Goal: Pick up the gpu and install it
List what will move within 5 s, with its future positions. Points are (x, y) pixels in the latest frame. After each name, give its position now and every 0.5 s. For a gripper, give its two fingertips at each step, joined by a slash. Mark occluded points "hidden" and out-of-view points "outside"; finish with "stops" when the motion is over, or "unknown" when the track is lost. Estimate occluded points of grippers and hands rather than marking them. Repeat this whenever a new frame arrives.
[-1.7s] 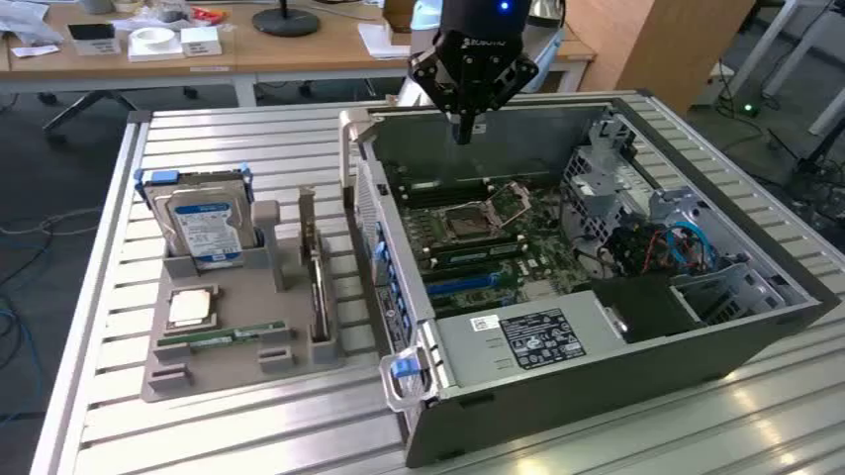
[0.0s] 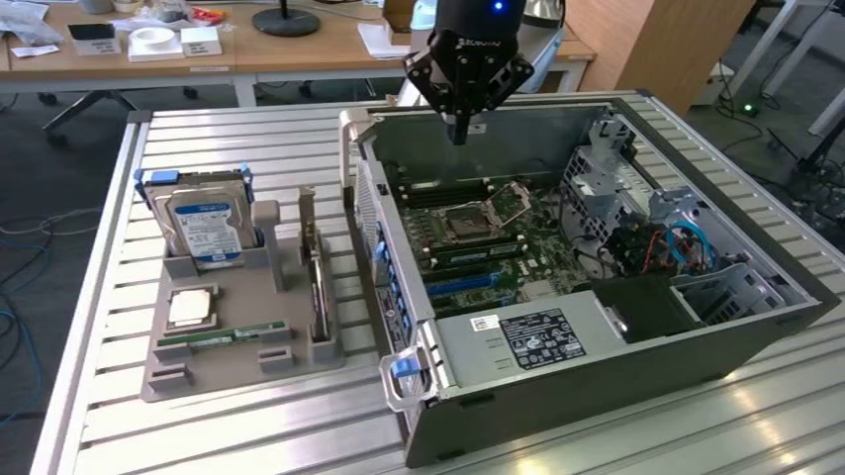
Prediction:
gripper: (455, 141)/(455, 141) (447, 141)/(447, 141) (441, 142)/(441, 142) (432, 143)/(432, 143) (419, 145)/(418, 145) (406, 146)/(405, 146) (393, 147)/(393, 147) (380, 148)/(379, 149) (370, 149)/(369, 150) (359, 151)/(358, 151) (348, 152)/(347, 152)

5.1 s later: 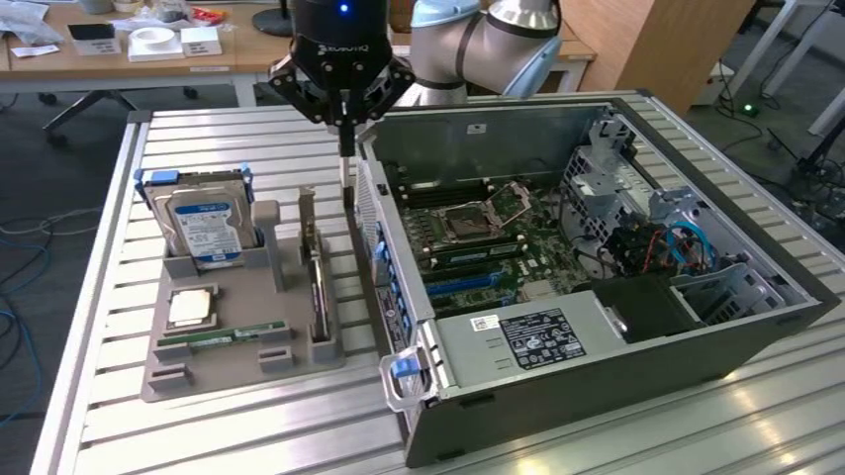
gripper: (347, 152)/(346, 152) (341, 153)/(340, 153) (333, 154)/(333, 154) (326, 155)/(326, 155) (320, 155)/(320, 155) (314, 156)/(314, 156) (308, 157)/(308, 157) (302, 157)/(301, 157) (295, 158)/(294, 158) (289, 159)/(288, 159) (284, 159)/(284, 159)

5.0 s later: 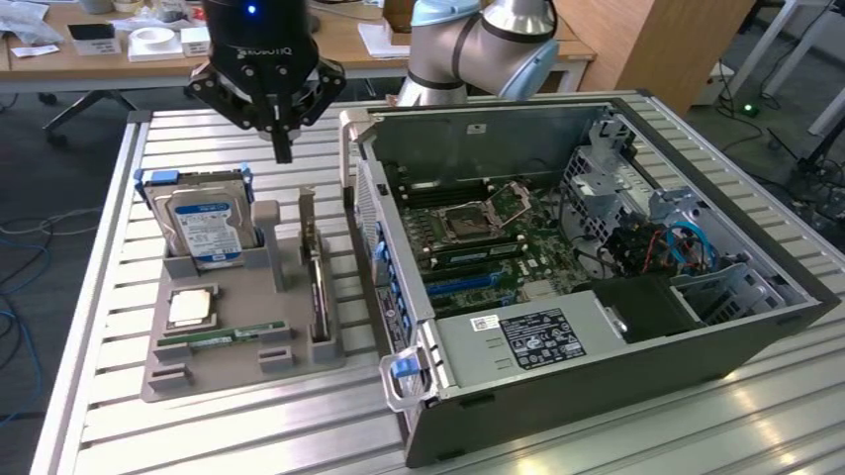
gripper: (284, 159)/(284, 159) (280, 159)/(280, 159) (279, 159)/(278, 159) (279, 159)/(279, 159) (284, 159)/(283, 159) (285, 159)/(284, 159) (286, 163)/(285, 163) (286, 169)/(286, 169) (287, 177)/(287, 177) (289, 186)/(288, 186) (289, 190)/(288, 190)

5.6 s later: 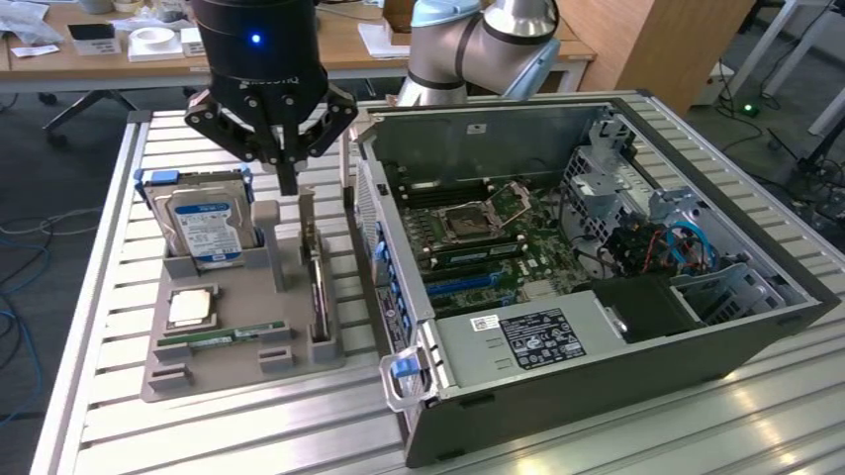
gripper: (290, 191)/(289, 191) (290, 190)/(290, 190) (290, 190)/(290, 190) (290, 190)/(289, 190) (299, 190)/(281, 191) (308, 189)/(272, 191) stops

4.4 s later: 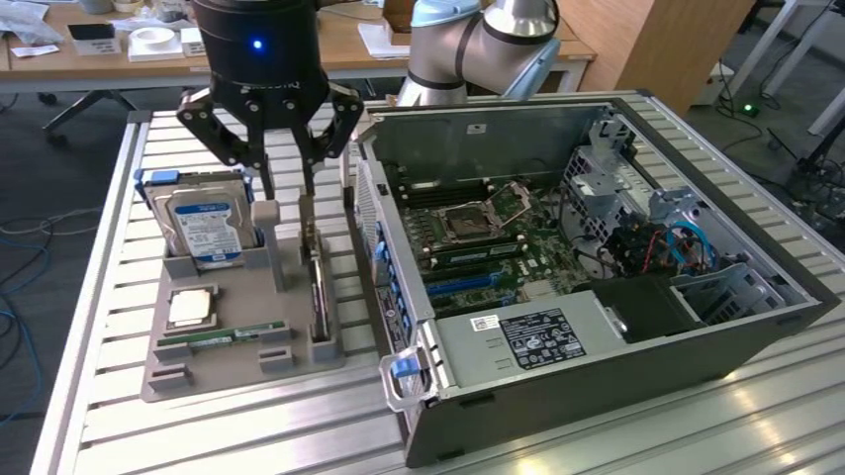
gripper: (308, 192)/(272, 194) (308, 194)/(273, 196) (308, 194)/(273, 196) (308, 194)/(273, 197) (309, 197)/(273, 200) (309, 202)/(274, 204) (310, 206)/(275, 209) stops

